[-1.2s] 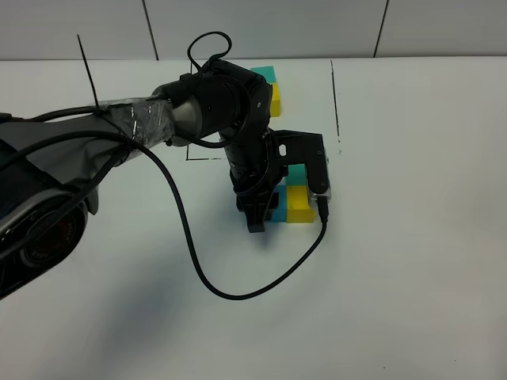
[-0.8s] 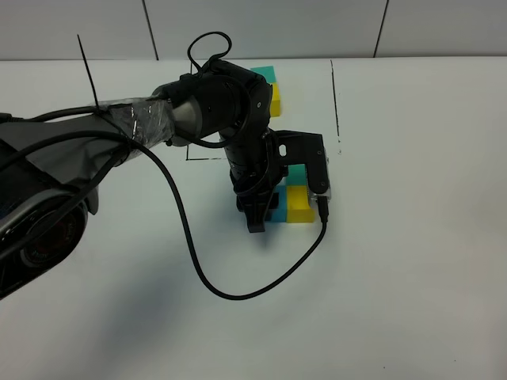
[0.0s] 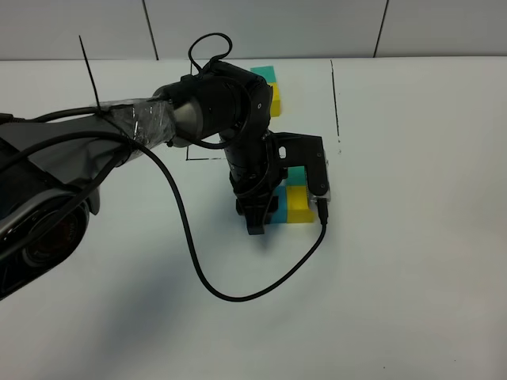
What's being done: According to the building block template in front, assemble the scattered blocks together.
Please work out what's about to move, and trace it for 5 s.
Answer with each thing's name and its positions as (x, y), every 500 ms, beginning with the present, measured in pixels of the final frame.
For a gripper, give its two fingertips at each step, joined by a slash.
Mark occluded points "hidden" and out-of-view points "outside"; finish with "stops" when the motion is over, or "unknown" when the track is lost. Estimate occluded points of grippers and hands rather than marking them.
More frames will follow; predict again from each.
black robot gripper: (266, 223)/(266, 192) (265, 228)/(266, 183) (255, 199)/(253, 153) (213, 142)/(206, 99) (67, 85)/(52, 46) outside outside outside outside outside outside

